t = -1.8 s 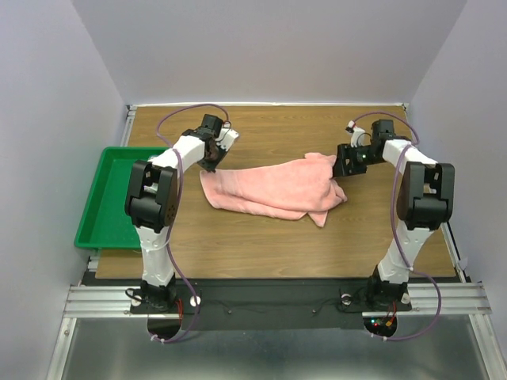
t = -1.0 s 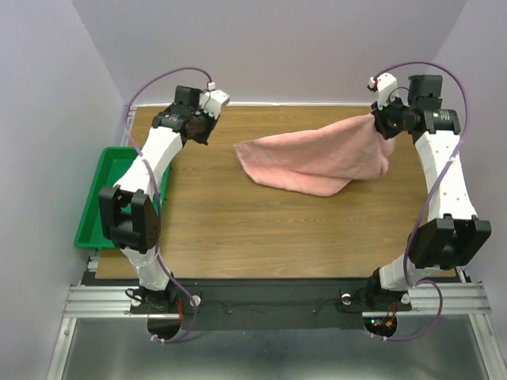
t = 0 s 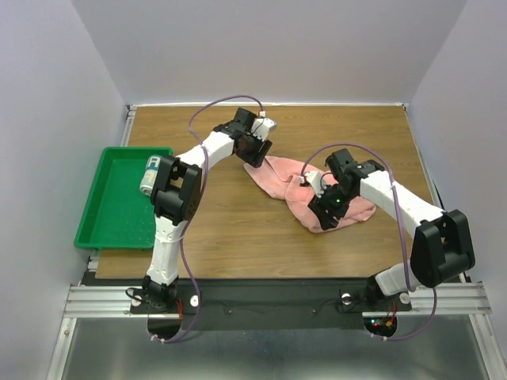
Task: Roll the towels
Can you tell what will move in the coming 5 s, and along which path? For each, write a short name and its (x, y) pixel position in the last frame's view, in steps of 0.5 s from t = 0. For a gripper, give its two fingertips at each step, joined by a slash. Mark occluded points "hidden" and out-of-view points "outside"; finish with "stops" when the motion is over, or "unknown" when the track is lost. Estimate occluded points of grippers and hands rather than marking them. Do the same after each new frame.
pink towel: (314, 194) (315, 195) (315, 195) (290, 181) (294, 189) (292, 188) (292, 188) (295, 184) (303, 174) (289, 140) (291, 143)
robot's left gripper: (249, 157)/(260, 165) (246, 166)/(250, 169) (248, 166)/(248, 166) (217, 163)/(217, 163) (216, 170)/(216, 170) (210, 165)/(210, 165) (211, 166)/(211, 166) (211, 166)/(211, 166) (202, 154)/(202, 154) (181, 104)/(181, 104) (167, 102)/(167, 102)
robot's right gripper: (322, 229)/(329, 217) (319, 206)/(329, 194) (318, 200)/(318, 200) (342, 185)/(342, 185) (319, 218)/(322, 211) (360, 194)/(369, 192) (348, 194)/(357, 198) (349, 192)/(349, 192) (381, 160)/(381, 160) (408, 114)/(408, 114) (424, 108)/(424, 108)

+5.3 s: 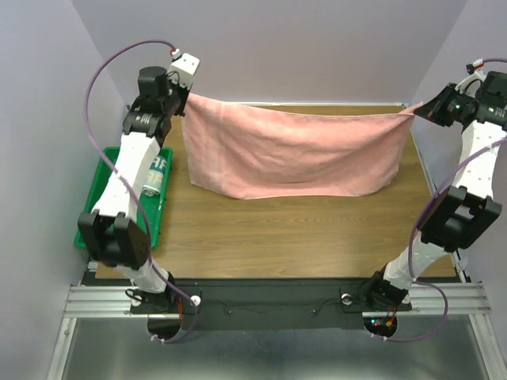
pink towel: (291, 150) (296, 97) (292, 139) (294, 168) (296, 169) (295, 171) (291, 181) (290, 189) stops
robot's left gripper: (180, 95)/(180, 95) (180, 56)/(180, 56) (185, 152)/(185, 152) (182, 213)/(182, 213) (193, 182)/(197, 187) (204, 187)/(204, 187) (193, 211)/(193, 211) (200, 172)/(203, 175) (197, 148)/(203, 152) (195, 139)/(205, 144) (196, 143)/(206, 148)
robot's right gripper: (417, 109)/(417, 109) (418, 77)/(418, 77) (394, 150)/(394, 150) (394, 214)/(394, 214) (403, 186)/(414, 185) (377, 195)/(380, 195) (376, 211)/(383, 209) (387, 164)/(393, 163) (384, 155)/(392, 155) (384, 151)/(392, 152) (385, 152)/(386, 152)

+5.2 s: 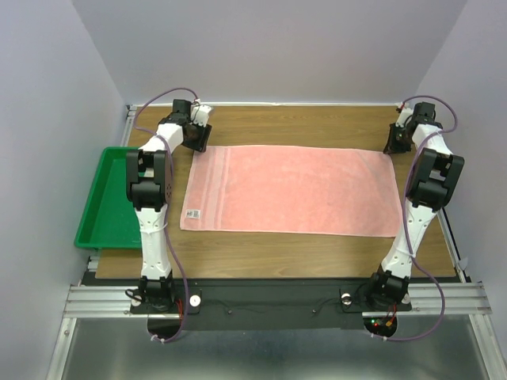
pink towel: (290, 191) (290, 190) (289, 189) (290, 189) (289, 194) (287, 203) (286, 212) (284, 216) (283, 218) stops
robot's left gripper: (196, 146)/(205, 150) (193, 143)/(202, 146) (199, 144)/(199, 145) (195, 147)/(195, 147) (183, 146)/(183, 146) (177, 198)/(177, 198) (176, 218)/(176, 218) (172, 207)/(172, 207) (173, 238)/(173, 238) (172, 227)/(172, 227) (171, 231)/(171, 231)
robot's right gripper: (385, 152)/(385, 152) (385, 152)/(385, 152) (384, 152)/(385, 152) (387, 149)/(387, 149) (398, 150)/(398, 150) (398, 193)/(398, 192) (392, 211)/(392, 211) (402, 198)/(402, 198) (394, 215)/(394, 215) (396, 209)/(397, 209) (402, 210)/(402, 210)

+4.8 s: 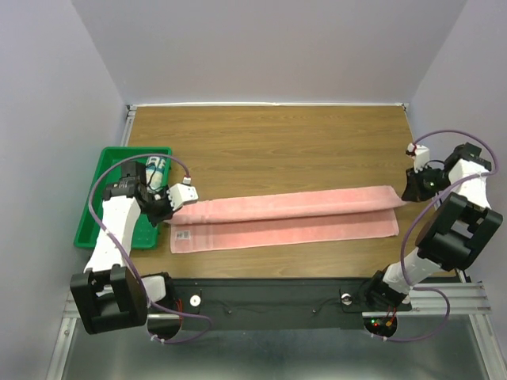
pink towel: (284, 219) (284, 222) (284, 222) (284, 222) (292, 186) (295, 182) (295, 182) (295, 182) (296, 181) (293, 178) (278, 180)
robot's left gripper: (171, 216)/(171, 216) (167, 230)/(171, 244) (173, 208)/(178, 222) (193, 210)/(197, 216) (206, 167)/(211, 171) (204, 159)/(214, 165) (207, 156)/(220, 163) stops
robot's right gripper: (406, 200)/(407, 199) (398, 215)/(406, 212) (392, 194)/(397, 191) (381, 204)/(386, 202) (389, 186)/(395, 185) (398, 168)/(411, 168) (400, 177)/(411, 180) (393, 184)/(400, 187) (395, 184)/(395, 184) (373, 160)/(373, 160) (329, 168)/(329, 168)

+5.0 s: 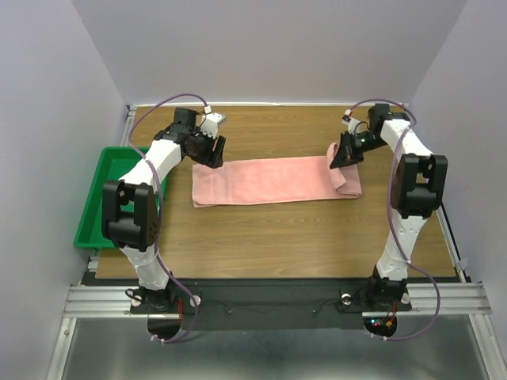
pink towel: (278, 180) (276, 180) (275, 180) (274, 180) (274, 180) (274, 181) (273, 182) (267, 183) (266, 183) (274, 176) (273, 177)
robot's left gripper: (210, 158)/(223, 164) (210, 161)/(223, 167) (209, 161)/(223, 167) (209, 161)/(223, 167) (216, 163)/(228, 169) (221, 172)/(230, 177) (229, 184)/(237, 188) (229, 184)/(236, 188) (227, 185)/(233, 187) (234, 162)/(239, 165) (238, 142)/(248, 148)
robot's right gripper: (332, 168)/(332, 168) (319, 173)/(319, 173) (315, 177)/(315, 177) (309, 177)/(315, 179) (322, 152)/(323, 152) (325, 167)/(326, 167) (324, 157)/(325, 158) (298, 174)/(299, 174) (327, 156)/(329, 156) (334, 180)/(335, 179) (303, 227)/(304, 226)

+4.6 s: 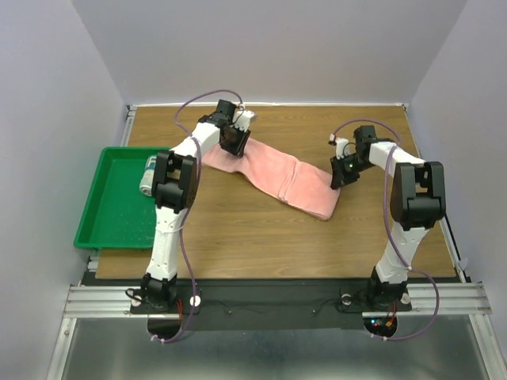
pink towel: (276, 175) (272, 177) stops
robot's left gripper: (236, 153)/(242, 156) (236, 143)/(246, 149) (241, 152)/(246, 155) (255, 164)/(258, 165) (264, 156)/(270, 160) (236, 124)/(253, 139) (229, 163)/(243, 180) (229, 165)/(242, 183) (230, 169)/(241, 186) (248, 209)/(252, 229) (251, 199)/(257, 219)
robot's right gripper: (331, 190)/(332, 190) (303, 221)/(304, 220) (306, 210)/(307, 210) (295, 231)/(296, 231) (292, 232)/(293, 232) (294, 204)/(299, 203) (288, 186)/(293, 186) (286, 192)/(288, 192) (288, 190)/(288, 190) (286, 192)/(294, 192) (286, 211)/(288, 211)

